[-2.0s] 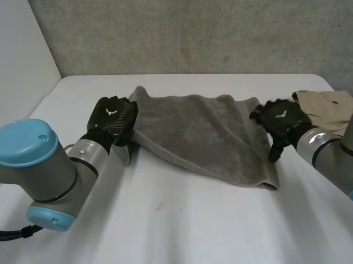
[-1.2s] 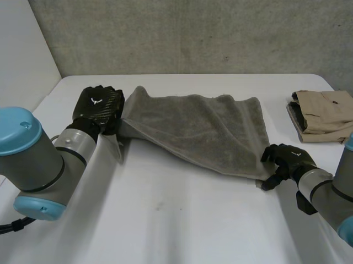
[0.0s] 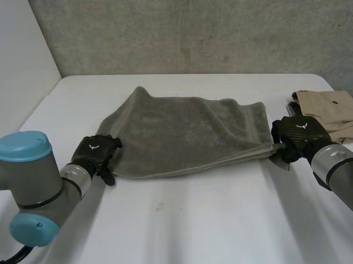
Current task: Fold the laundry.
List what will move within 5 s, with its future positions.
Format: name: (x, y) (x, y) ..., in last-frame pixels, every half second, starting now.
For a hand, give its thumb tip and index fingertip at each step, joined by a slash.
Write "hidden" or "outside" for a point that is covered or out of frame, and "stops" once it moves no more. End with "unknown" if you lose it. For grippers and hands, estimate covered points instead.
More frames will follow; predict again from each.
gray towel: (182, 136) (183, 133) (186, 131) (181, 132) (172, 62) (171, 93) (178, 156) (183, 168) (184, 161) (196, 159) (222, 163)
left black robot hand: (112, 183)/(120, 146) (98, 162)/(101, 136) (71, 133)/(77, 112) (61, 121)/(73, 94) (56, 51)/(59, 31) (70, 112)/(76, 90) (79, 168)/(94, 144) (88, 164)/(102, 133) (104, 159)/(114, 117) (113, 155)/(120, 107) (111, 153)/(117, 103)
right black robot hand: (282, 154)/(276, 142) (285, 152)/(279, 139) (304, 140)/(289, 122) (309, 128)/(287, 102) (297, 62)/(286, 39) (280, 113)/(264, 91) (289, 171)/(264, 149) (296, 180)/(273, 155) (289, 188)/(271, 158) (301, 180)/(288, 149) (343, 149)/(332, 124)

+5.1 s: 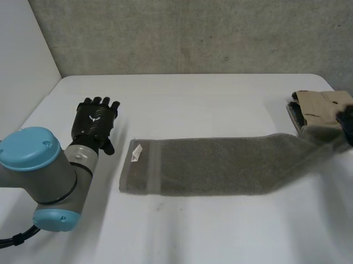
gray towel: (227, 164) (193, 159) (182, 164) (179, 165) (162, 168) (166, 169) (164, 169) (162, 169) (162, 169) (158, 162) (186, 154)
left black robot hand: (111, 152)/(117, 103) (108, 150)/(114, 100) (110, 152)/(116, 101) (111, 150)/(118, 99) (116, 147)/(120, 93) (146, 180)/(157, 129) (151, 171)/(170, 117) (156, 162)/(184, 105) (159, 157)/(189, 99) (157, 156)/(189, 98) (154, 149)/(185, 93)
right black robot hand: (351, 143)/(340, 119) (192, 153)/(166, 121) (204, 173)/(184, 138) (221, 178)/(211, 157) (146, 193)/(122, 170) (190, 177)/(175, 133) (183, 189)/(166, 146) (176, 201)/(157, 160) (174, 206)/(153, 163) (167, 190)/(149, 157) (196, 164)/(183, 138)

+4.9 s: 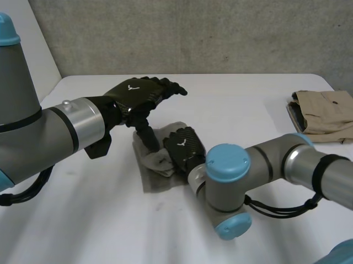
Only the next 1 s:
gray towel: (167, 157) (259, 142) (314, 81)
left black robot hand: (155, 150)/(186, 94) (151, 145)/(180, 89) (151, 145)/(180, 89)
right black robot hand: (178, 169)/(165, 143) (270, 143)/(256, 119) (319, 62)/(308, 32)

